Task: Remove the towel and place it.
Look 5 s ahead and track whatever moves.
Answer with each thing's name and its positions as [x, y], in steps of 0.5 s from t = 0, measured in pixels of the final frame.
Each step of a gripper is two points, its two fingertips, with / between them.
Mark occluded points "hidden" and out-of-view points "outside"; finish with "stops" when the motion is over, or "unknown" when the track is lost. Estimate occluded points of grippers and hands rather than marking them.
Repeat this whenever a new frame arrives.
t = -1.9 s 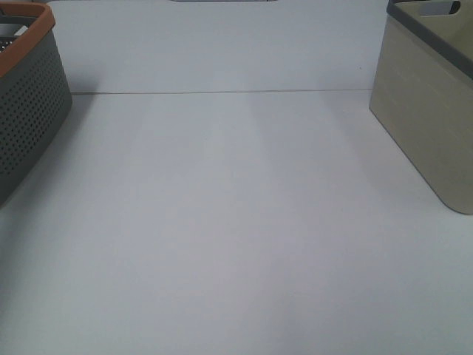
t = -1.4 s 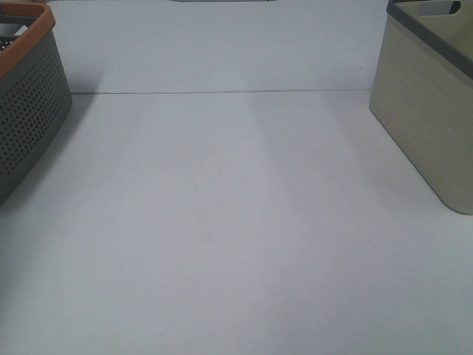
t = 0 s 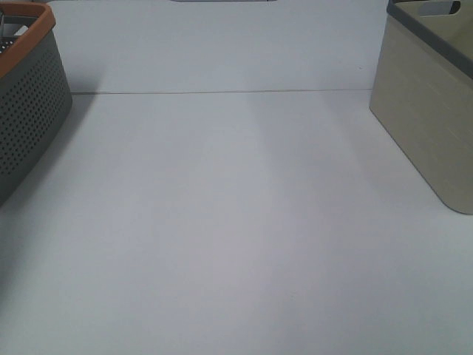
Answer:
brown towel: hidden hidden hidden hidden hidden hidden [23, 33] [76, 48] [110, 60] [144, 72] [189, 74]
right gripper: outside outside outside outside outside outside outside outside outside [447, 115]/[445, 102] [339, 99]/[336, 87]

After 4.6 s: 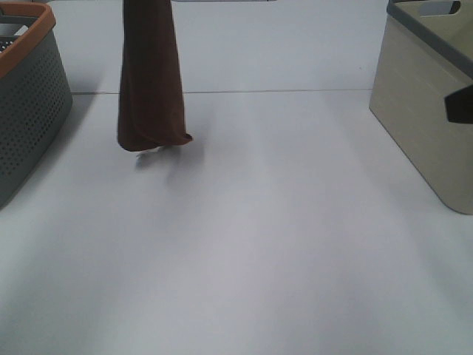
brown towel: [151, 74] [194, 74] [185, 74] [188, 76] [188, 77] [190, 78] [193, 77] [196, 76] [193, 72] [190, 72] [188, 73]
right gripper: [447, 115]/[445, 102] [314, 97]/[311, 86] [220, 107]/[218, 97] [177, 86]/[183, 68] [154, 85]/[155, 60] [148, 86]/[147, 62] [160, 93]/[161, 76] [172, 99]/[175, 89] [186, 94]/[188, 88] [185, 85]/[187, 80] [193, 99]/[195, 93]

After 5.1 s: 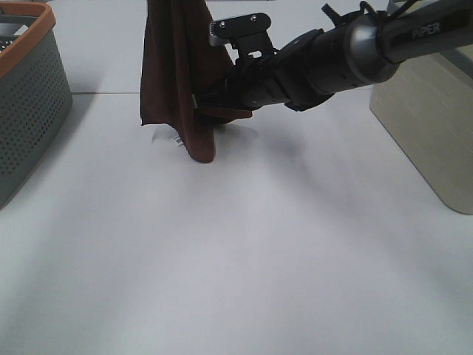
brown towel: [187, 73] [189, 75] [188, 77] [187, 77] [185, 76] [195, 91] [211, 81] [229, 45] [207, 75] [206, 133] [210, 152]
left gripper: outside outside outside outside outside outside outside outside [169, 44]/[163, 43] [153, 89]/[148, 87] [152, 123]/[147, 120]
right gripper: [196, 104]/[198, 98] [202, 115]/[204, 107] [191, 122]/[198, 111] [179, 111]/[181, 101] [173, 105]/[174, 99] [204, 108]/[203, 101] [234, 82]/[231, 76] [251, 30]/[249, 25] [236, 85]/[234, 80] [270, 163]/[270, 157] [276, 173]/[286, 163]

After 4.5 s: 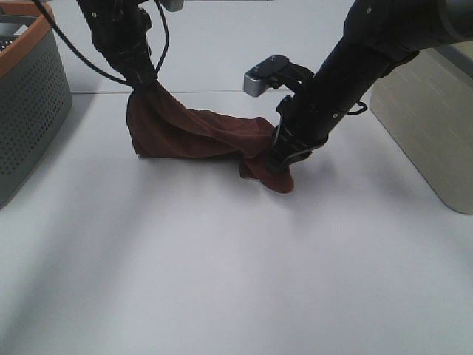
brown towel: [205, 137] [210, 153] [216, 169] [219, 181] stops
left gripper: [152, 92]/[147, 90] [153, 125]/[147, 122] [153, 158]/[147, 155] [152, 179]/[145, 173] [146, 135]/[123, 124] [137, 71]/[82, 59] outside outside outside outside outside
right gripper: [273, 168]/[272, 162] [276, 173]/[287, 163] [280, 178]/[302, 164] [286, 175]/[318, 159] [300, 126]/[343, 115] [316, 50]/[374, 49] outside outside outside outside outside

